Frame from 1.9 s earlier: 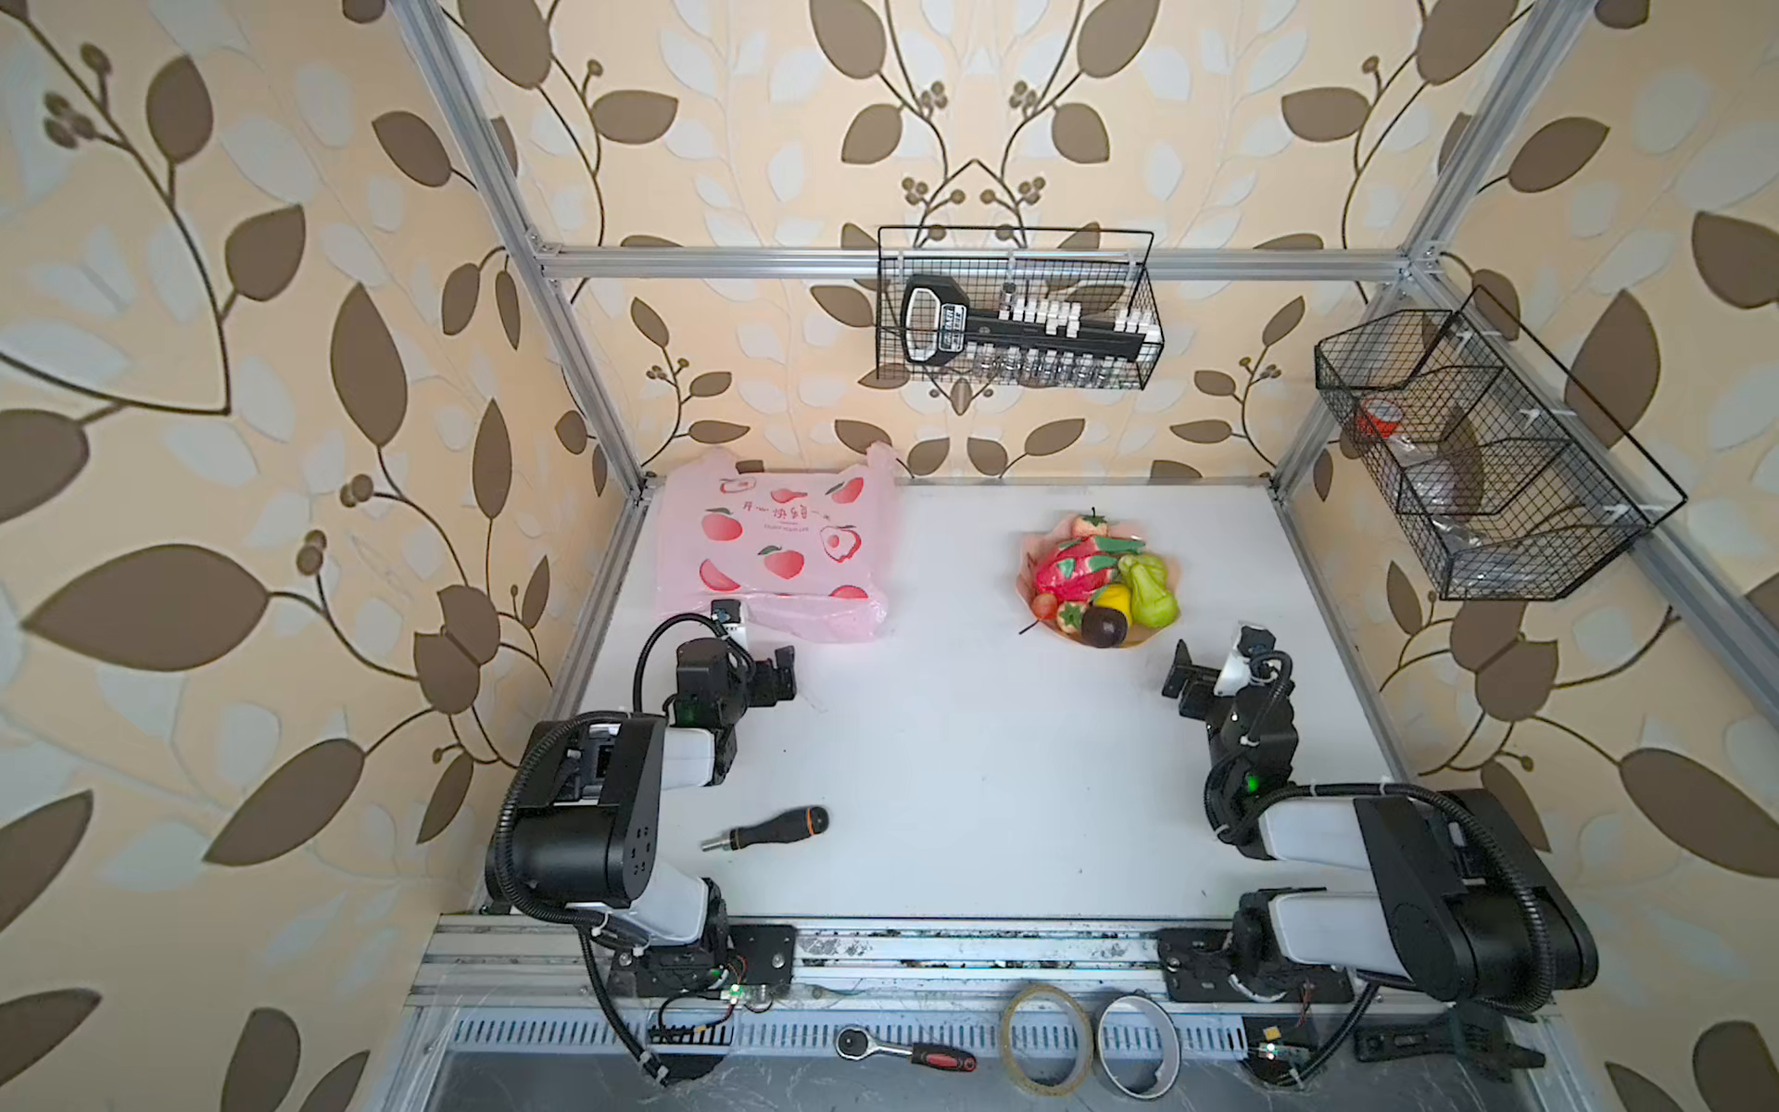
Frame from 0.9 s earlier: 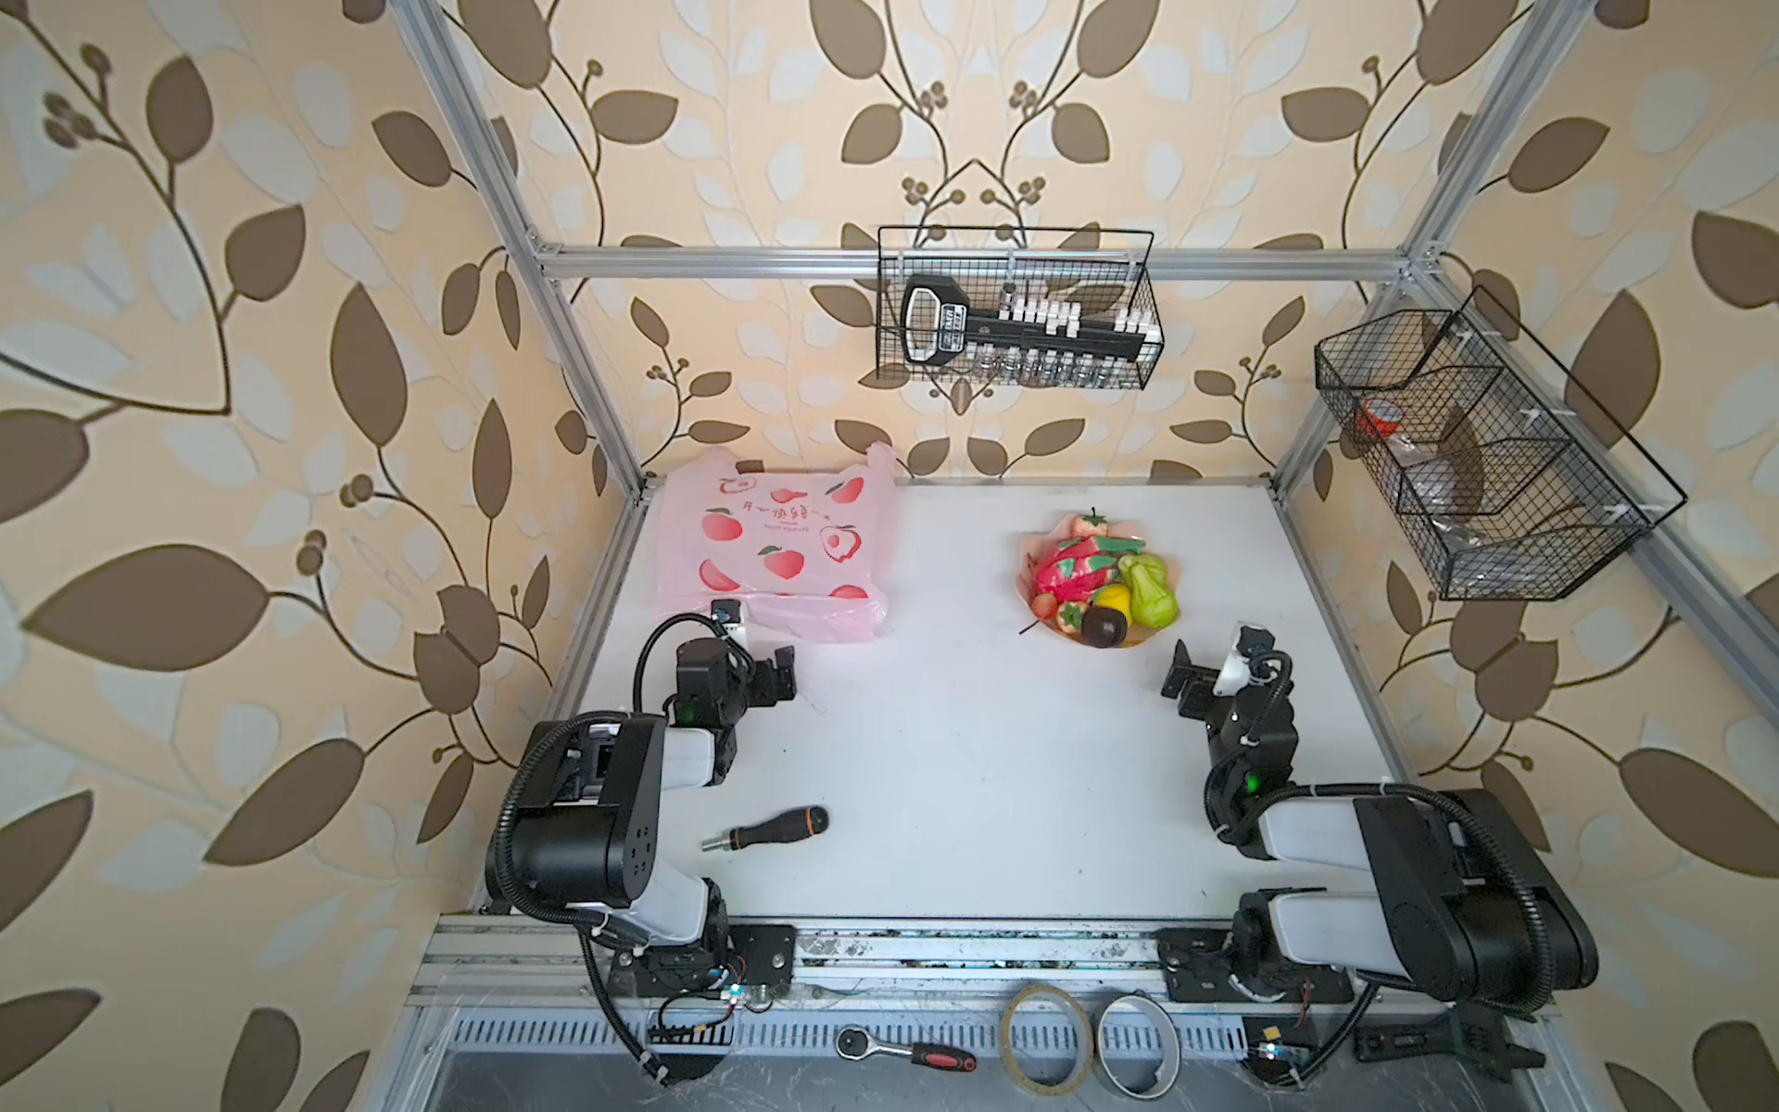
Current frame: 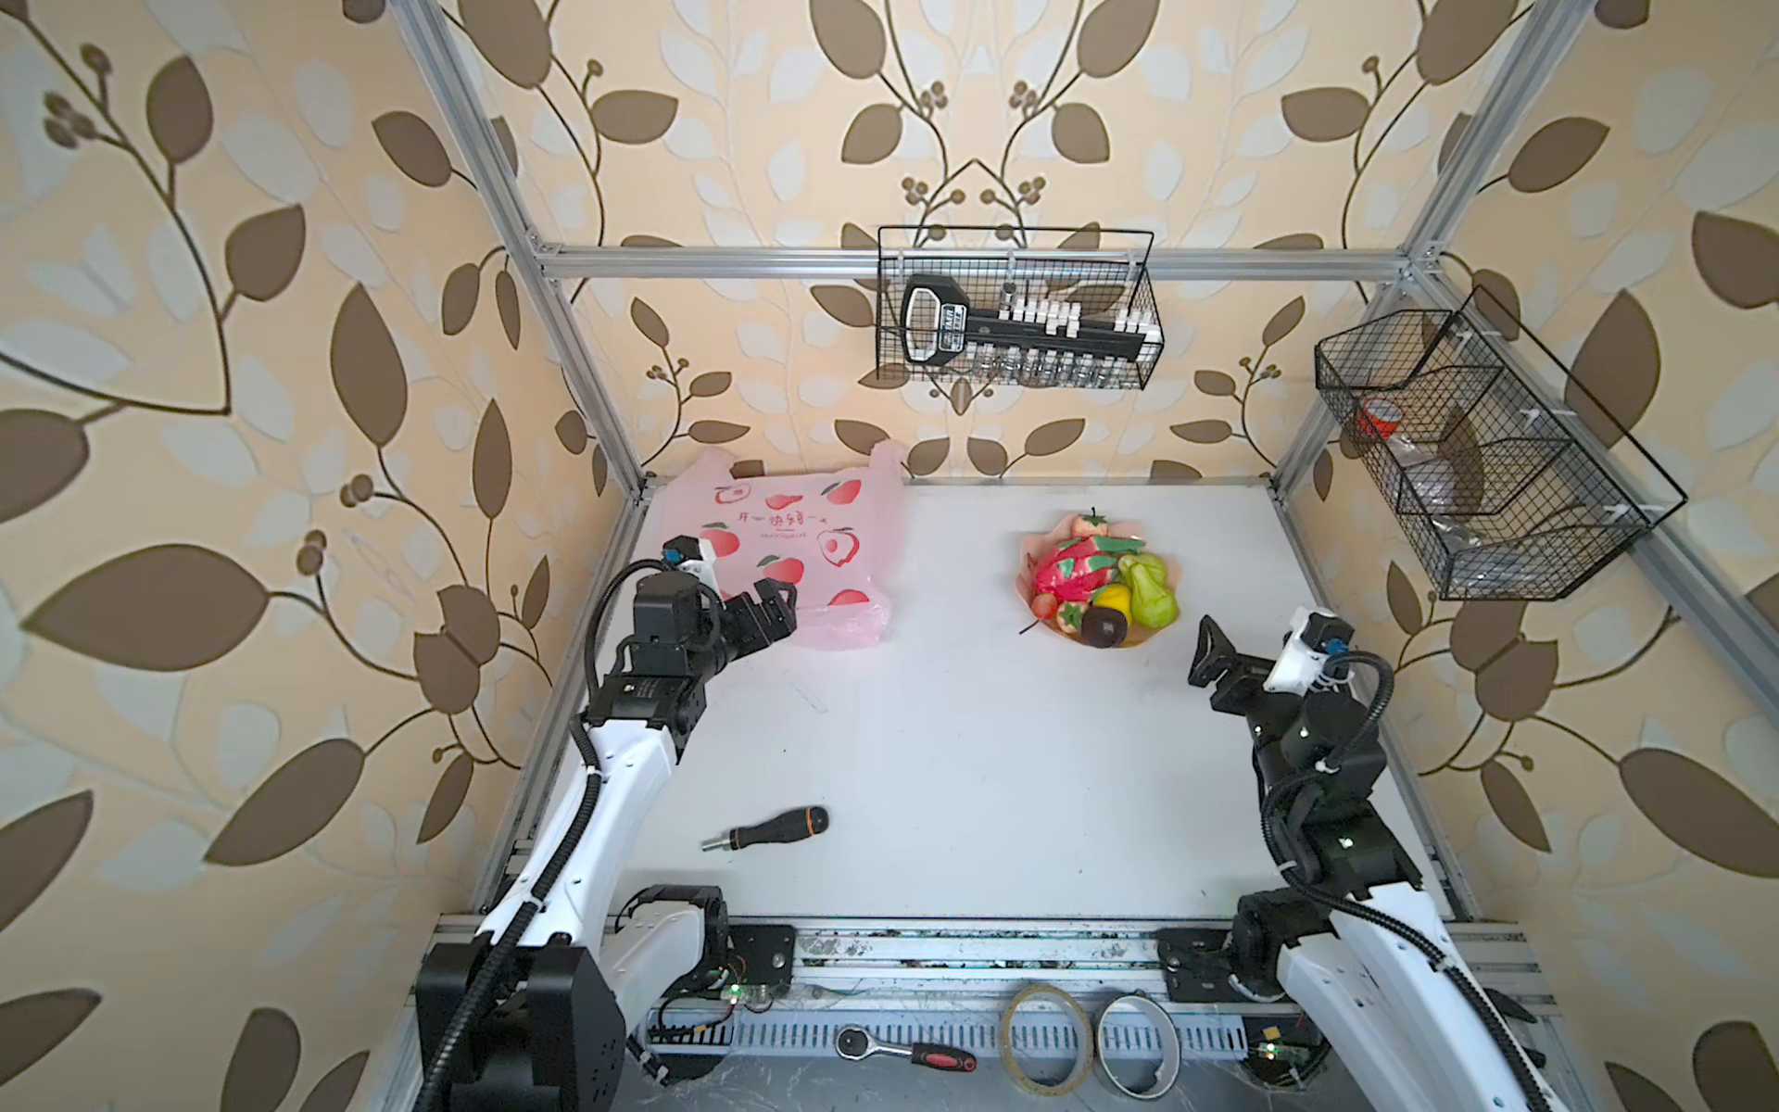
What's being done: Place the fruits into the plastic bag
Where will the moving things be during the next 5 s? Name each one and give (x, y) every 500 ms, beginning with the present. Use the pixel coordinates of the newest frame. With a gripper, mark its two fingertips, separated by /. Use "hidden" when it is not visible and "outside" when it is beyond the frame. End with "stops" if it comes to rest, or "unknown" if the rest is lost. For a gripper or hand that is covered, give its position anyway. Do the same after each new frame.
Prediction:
pink plastic bag: (775, 548) (770, 559) (770, 562) (767, 567) (807, 588) (846, 617) (840, 623) (830, 623) (828, 627) (826, 637) (802, 660)
robot's left gripper: (731, 615)/(791, 589) (783, 695)/(820, 634) (786, 695)/(812, 630) (794, 659)/(804, 643) (801, 670)/(808, 666) (812, 714)/(815, 713) (783, 692)/(786, 693) (690, 617)/(764, 640) (832, 525)/(904, 526) (867, 586)/(929, 596) (801, 669)/(865, 690)
robot's right gripper: (1204, 620)/(1282, 635) (1173, 658)/(1242, 665) (1168, 659)/(1238, 656) (1159, 639)/(1228, 635) (1141, 624)/(1204, 626) (1084, 610)/(1133, 622) (1102, 644)/(1152, 651) (1110, 681)/(1165, 685) (1120, 700)/(1176, 702) stops

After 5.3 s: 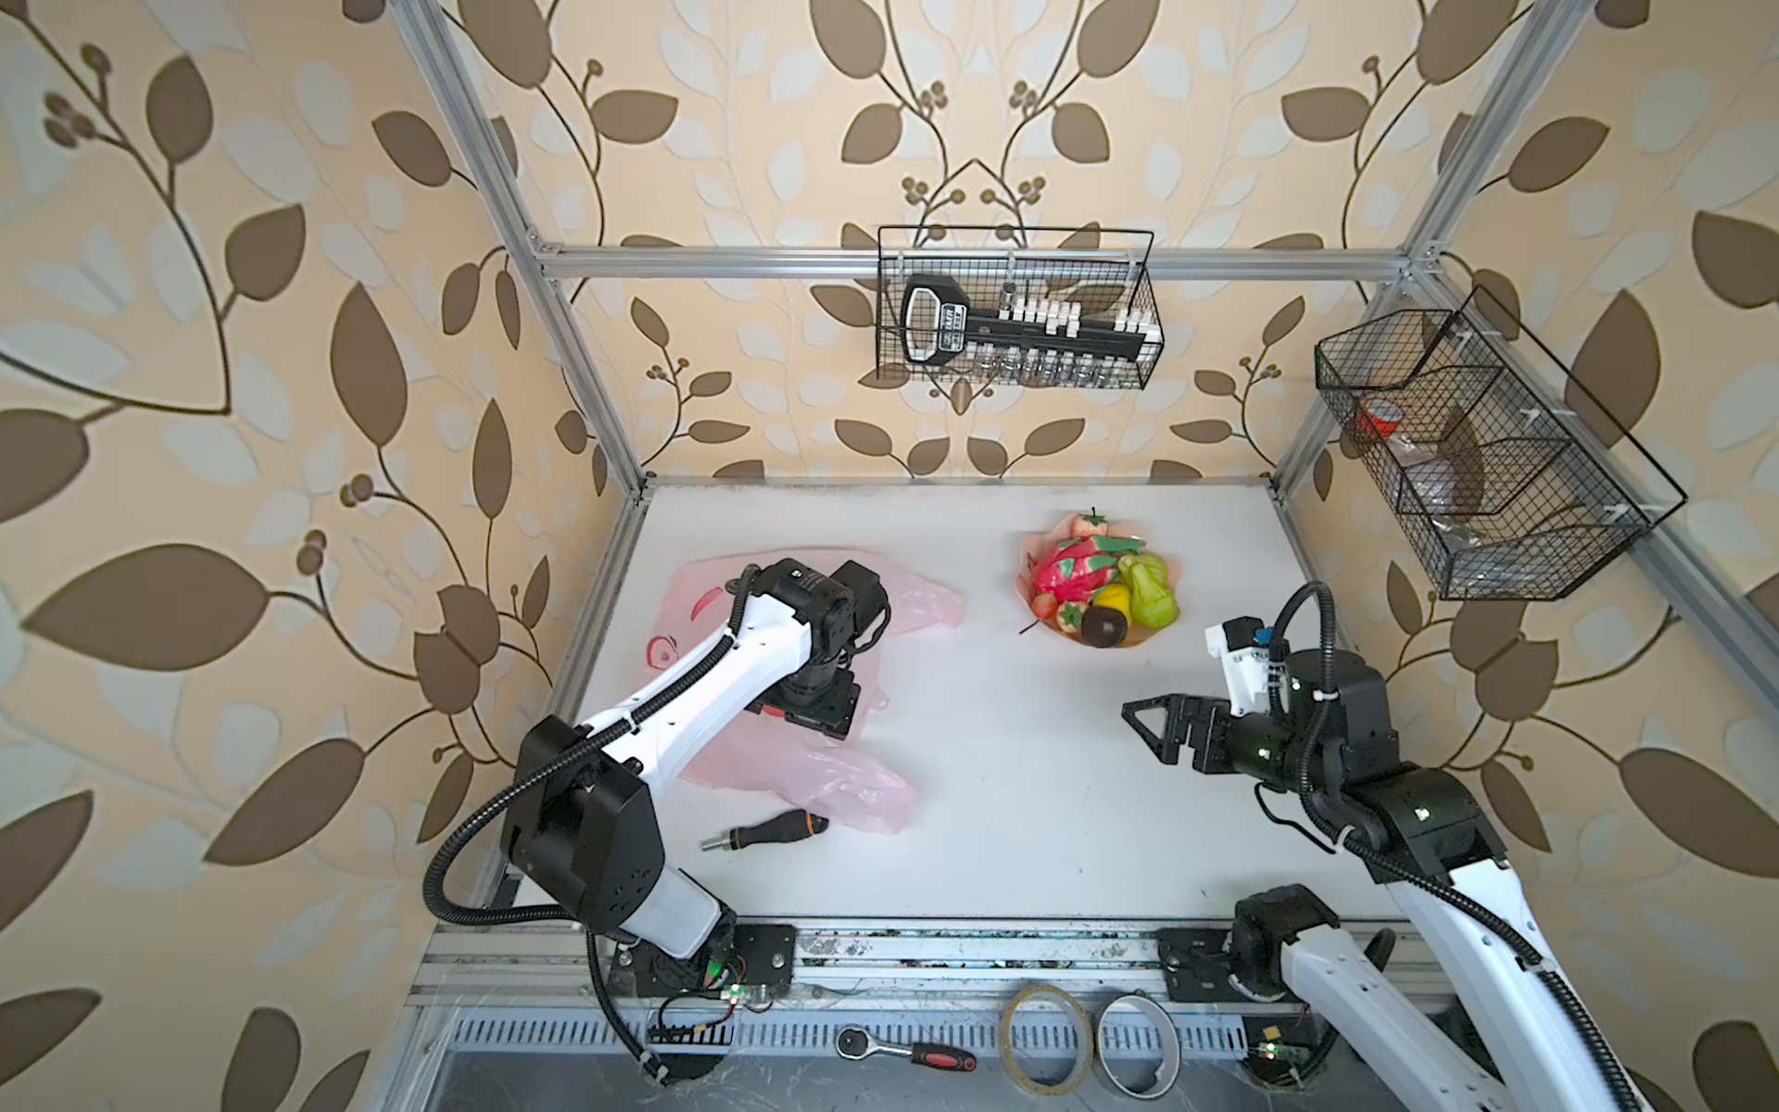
pink plastic bag: (784, 676) (784, 677) (784, 678) (784, 677) (786, 672) (796, 669) (814, 668) (839, 672) (851, 677) stops
robot's left gripper: (762, 710)/(827, 731) (784, 677)/(854, 706) (777, 695)/(832, 738) (796, 696)/(824, 718) (795, 705)/(798, 707) (800, 663)/(805, 664) (808, 655)/(812, 656) (824, 662)/(828, 663) (833, 667)/(837, 667) stops
robot's right gripper: (1124, 710)/(1182, 714) (1124, 719)/(1180, 723) (1124, 724)/(1180, 728) (1122, 722)/(1177, 727) (1118, 715)/(1173, 720) (1108, 640)/(1166, 659) (1105, 588)/(1166, 605) (1088, 618)/(1148, 630) (1085, 613)/(1141, 622) (1085, 617)/(1134, 624) (1088, 625)/(1123, 630)

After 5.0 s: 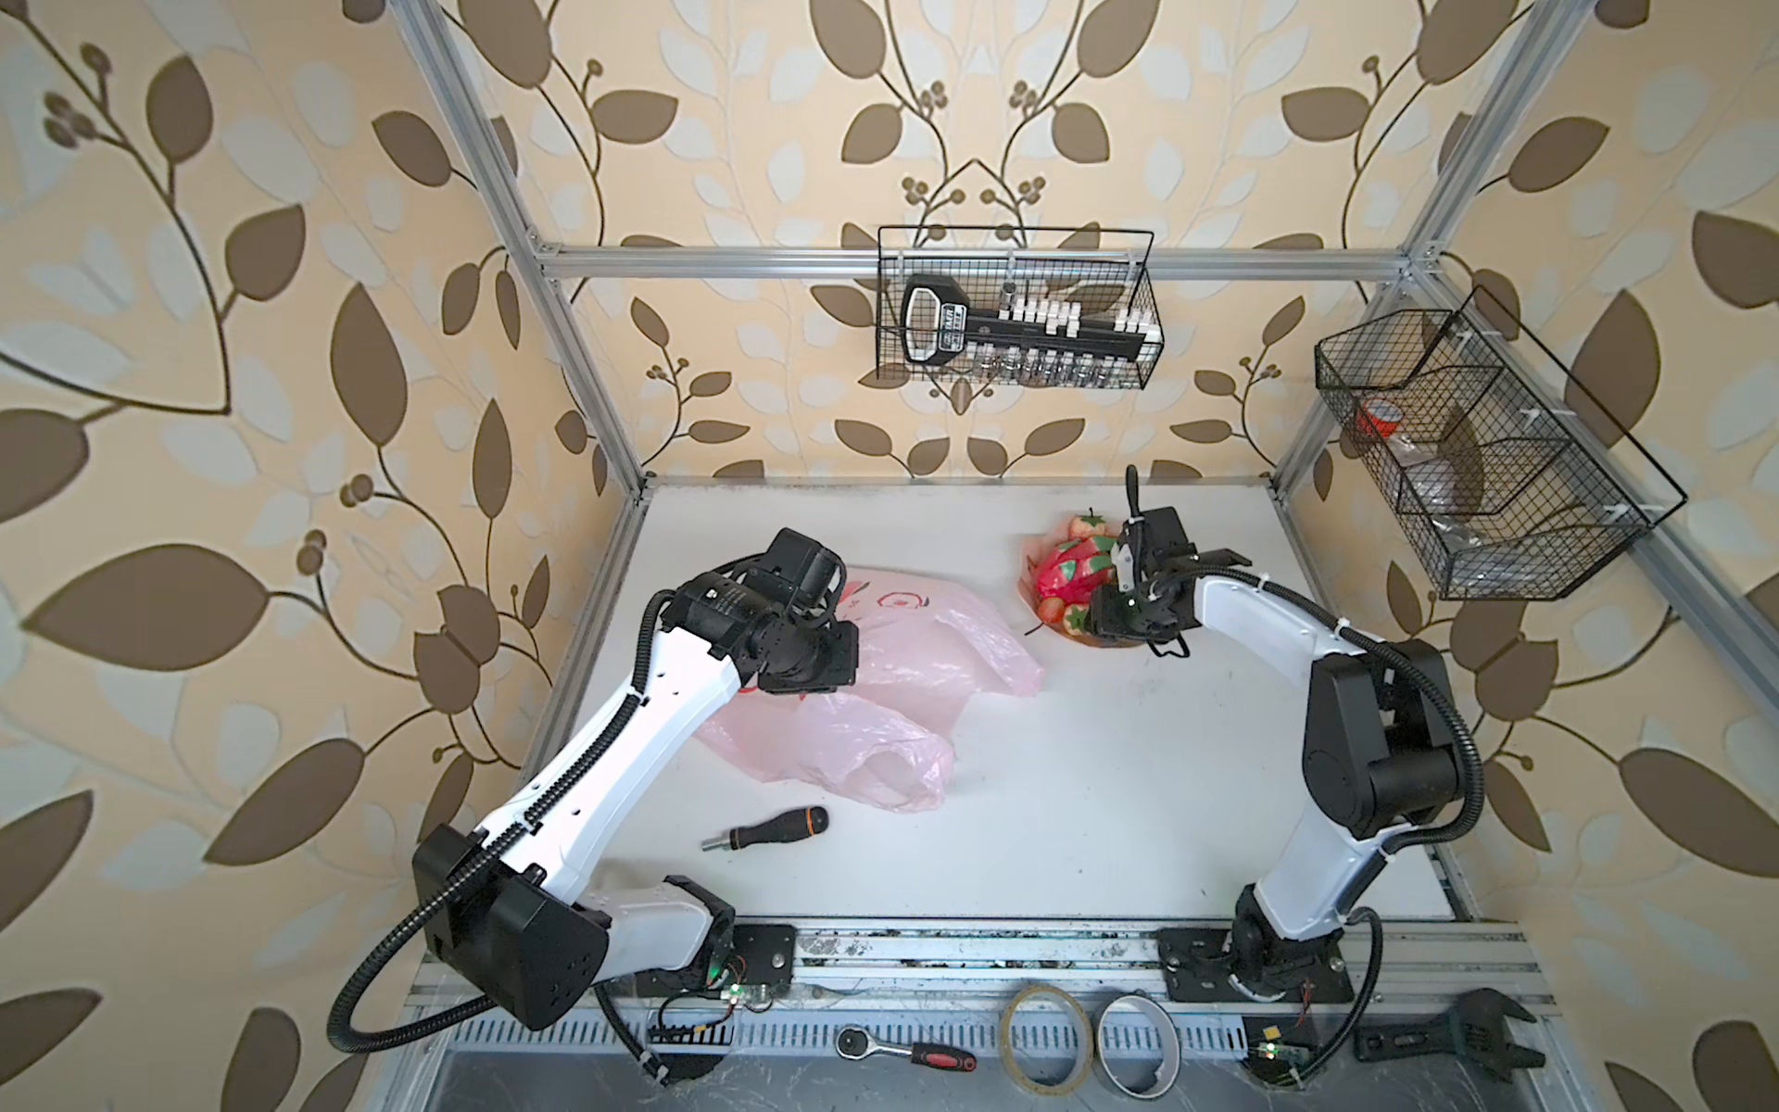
dark avocado: (1106, 620) (1117, 598) (1114, 583) (1101, 638) (1087, 709) (1046, 714) (1006, 720) (981, 723) hidden hidden hidden
robot's left gripper: (840, 674)/(845, 674) (844, 673)/(848, 672) (847, 671)/(851, 670) (849, 669)/(853, 668) (855, 670)/(859, 670) (864, 669)/(868, 669) (871, 667)/(875, 667) (881, 665)/(885, 664) (892, 658)/(896, 658) stops
robot's right gripper: (1088, 625)/(1123, 630) (1097, 607)/(1133, 613) (1094, 578)/(1126, 589) (1078, 618)/(1102, 630) (1065, 701)/(1082, 714) (1016, 724)/(1026, 741) (978, 738)/(990, 758) (932, 698)/(942, 718) (869, 694)/(881, 715) (838, 706)/(855, 727) (833, 702)/(856, 733)

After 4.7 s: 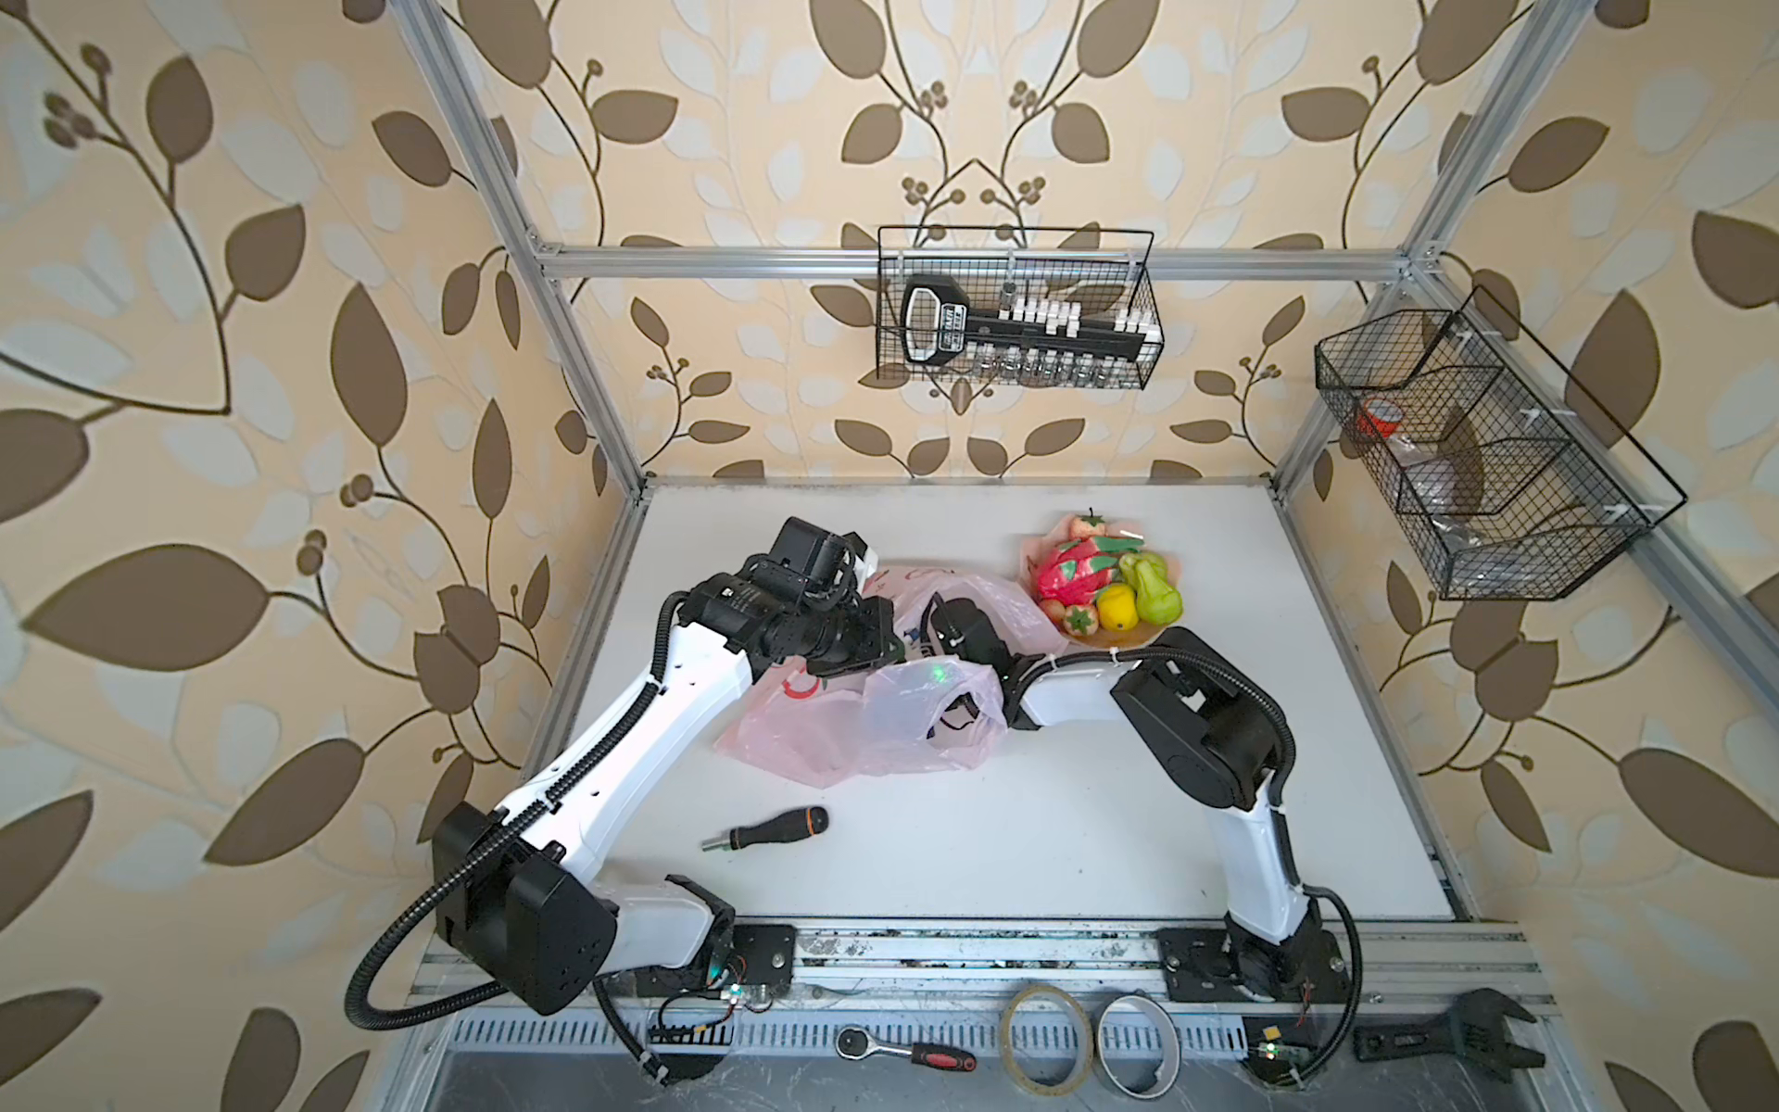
robot's right gripper: (837, 707)/(855, 731) (834, 692)/(856, 724) (861, 679)/(883, 712) (911, 688)/(938, 720) (959, 680)/(988, 708) (1016, 687)/(1050, 708) (1094, 647)/(1133, 669) (1139, 597)/(1186, 621) (1222, 564)/(1301, 591) (1209, 567)/(1288, 591) (1167, 604)/(1226, 635)

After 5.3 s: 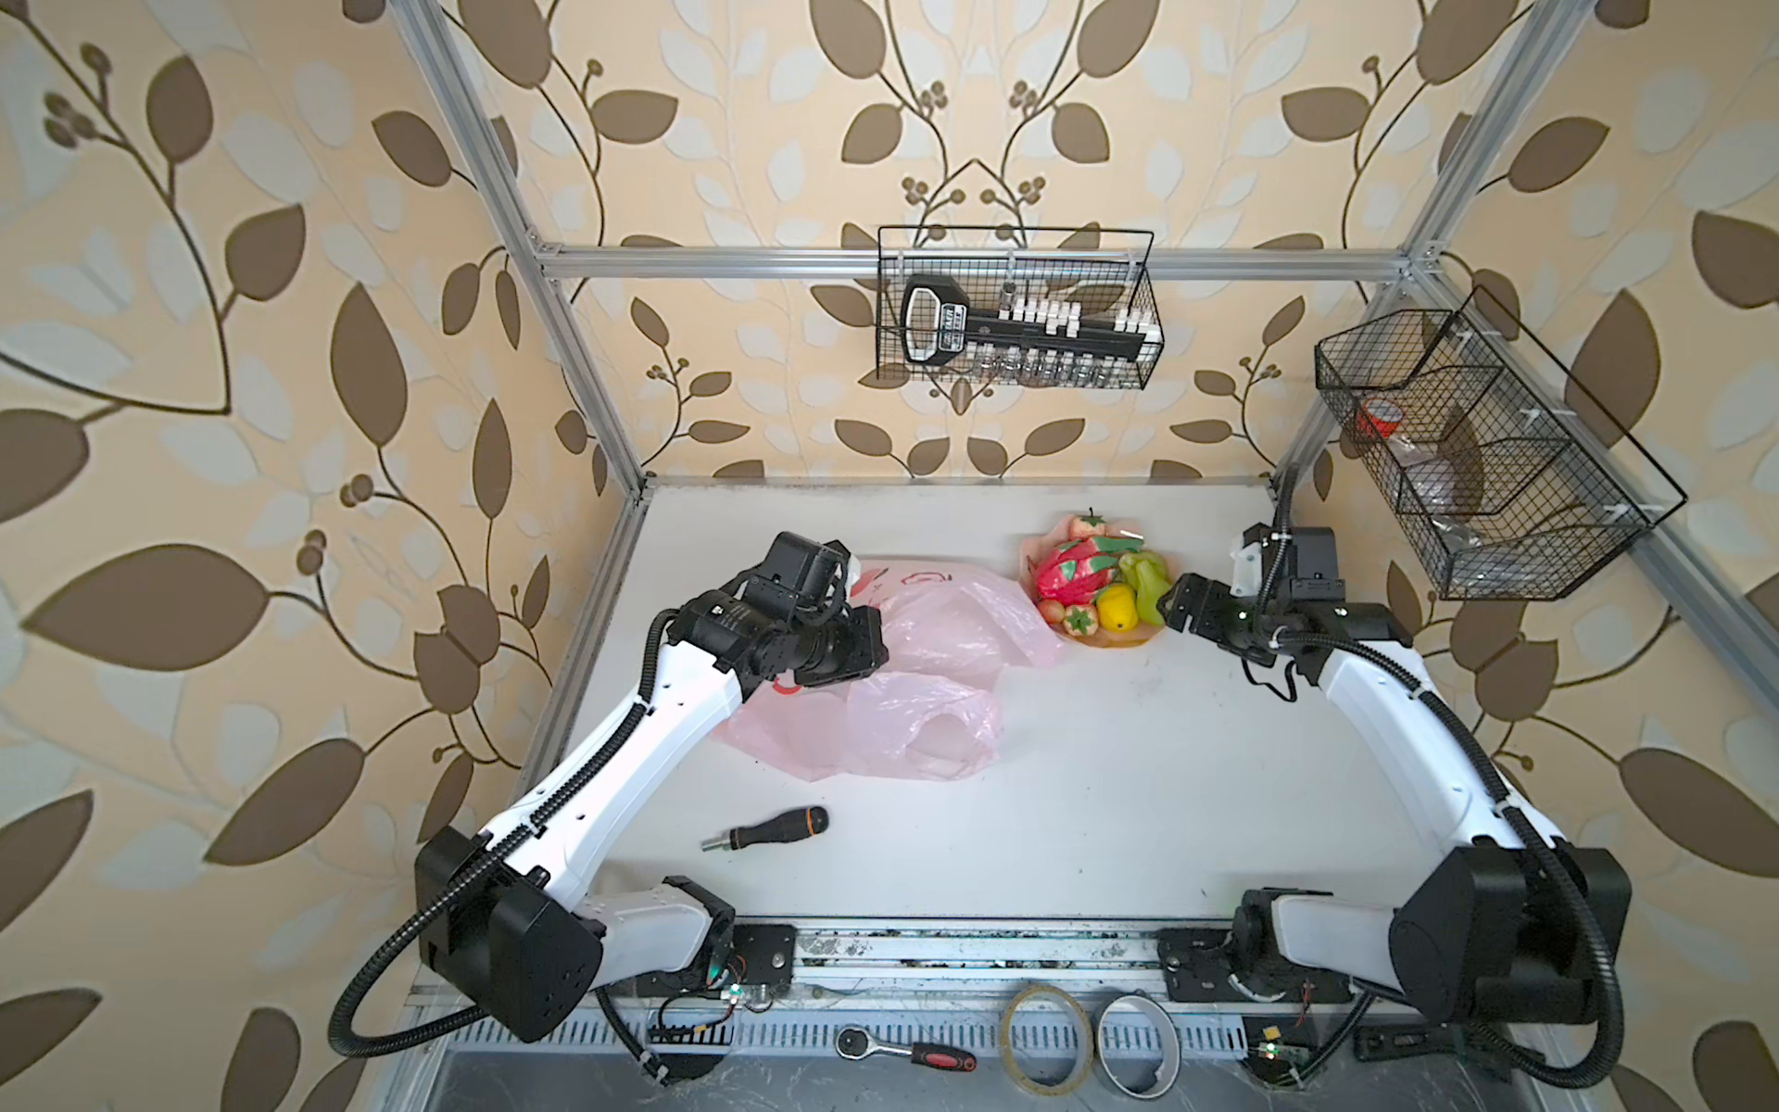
green pear: (1156, 595) (1156, 595) (1156, 595) (1156, 595) (1156, 594) (1157, 589) (1159, 567) (1147, 558) (1105, 608) (1057, 695) (1047, 741)
robot's left gripper: (883, 656)/(887, 655) (883, 656)/(887, 655) (883, 656)/(887, 655) (884, 655)/(887, 654) (885, 652)/(889, 651) (885, 651)/(889, 651) (887, 651)/(890, 650) (888, 652)/(892, 651) (880, 658)/(884, 657) (870, 693)/(874, 692) (864, 692)/(868, 691)
robot's right gripper: (1160, 604)/(1220, 629) (1145, 612)/(1204, 627) (1139, 595)/(1194, 606) (1131, 593)/(1181, 602) (1137, 593)/(1173, 599) (1141, 591)/(1175, 597) (1150, 557)/(1183, 567) (1139, 542)/(1163, 560) (1098, 581)/(1110, 603) (1044, 693)/(1058, 714) (1039, 724)/(1053, 746)

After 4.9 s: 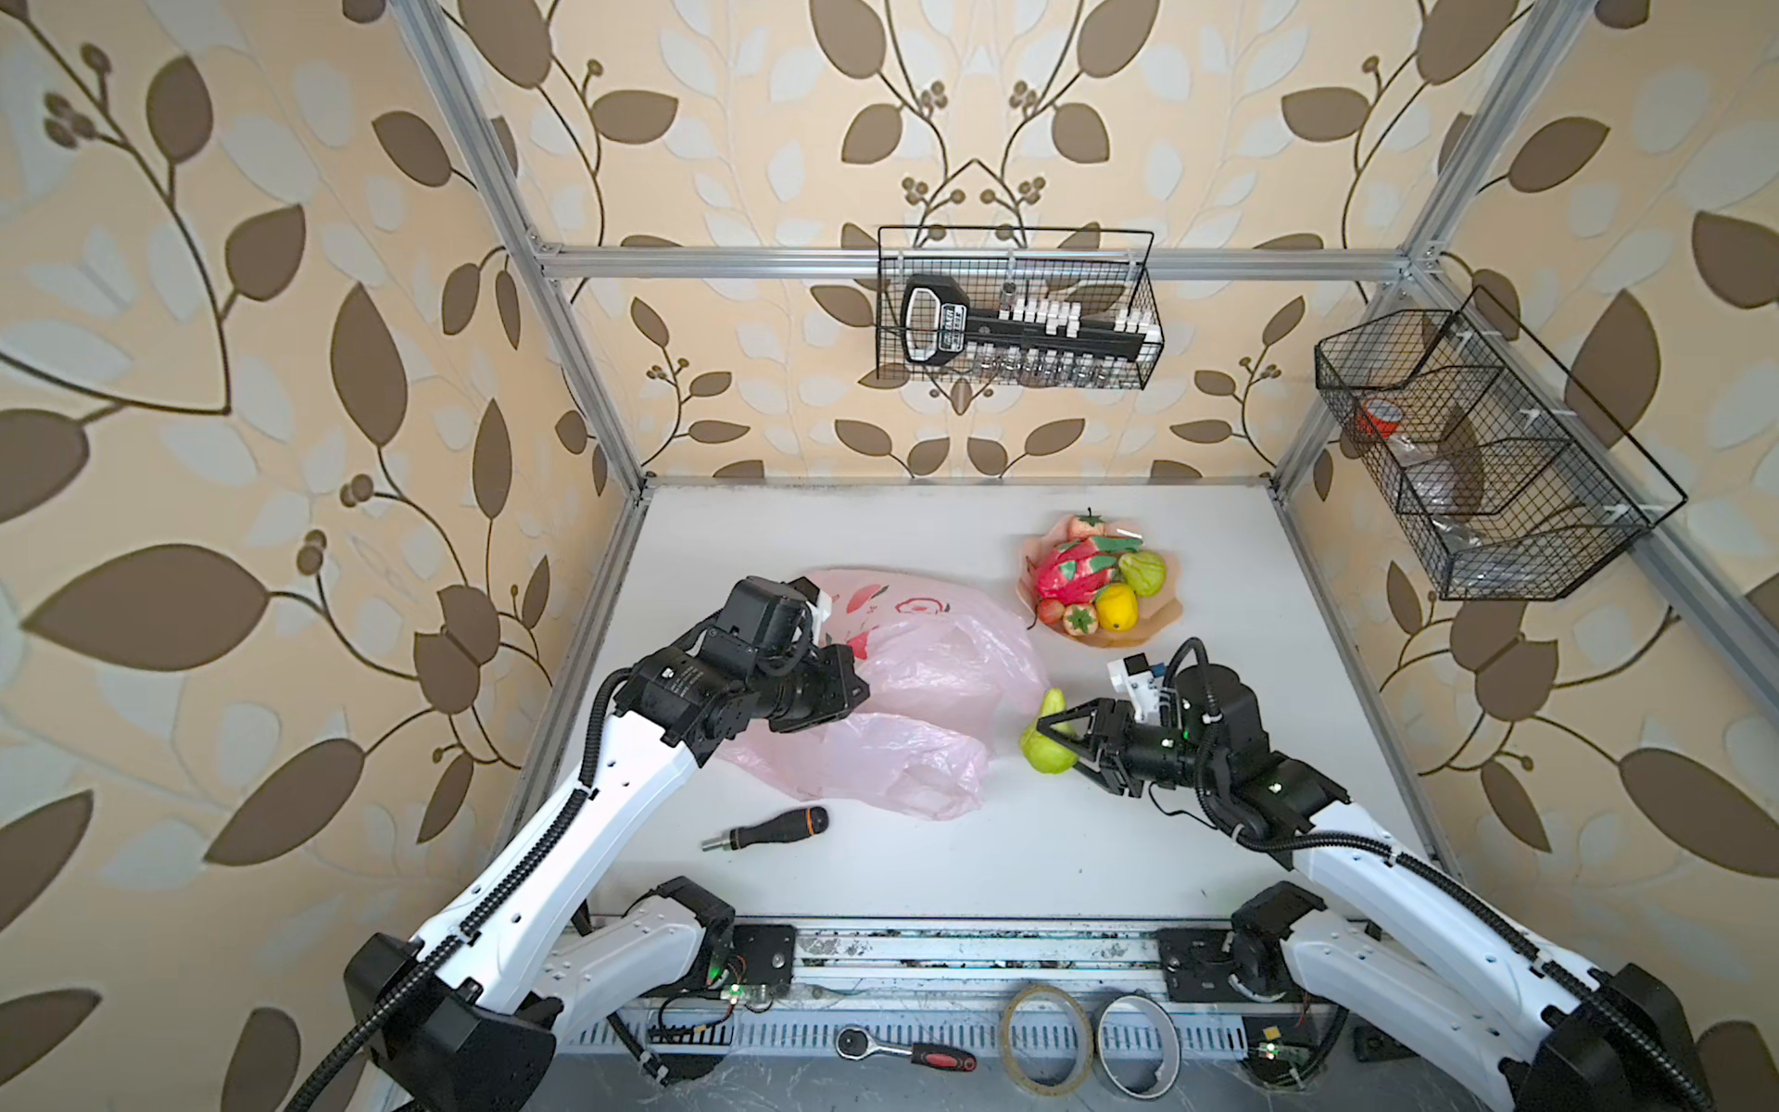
green pear: (1051, 739) (1034, 748) (1022, 741) (987, 735) (942, 734) hidden hidden hidden hidden hidden hidden
robot's right gripper: (1040, 727)/(1054, 750) (1026, 739)/(1039, 761) (1014, 729)/(1025, 753) (976, 725)/(988, 749) (920, 722)/(933, 746) (854, 726)/(866, 750) (812, 734)/(825, 758) (806, 730)/(833, 772) (828, 739)/(857, 782) (852, 743)/(880, 786) (896, 730)/(920, 773)

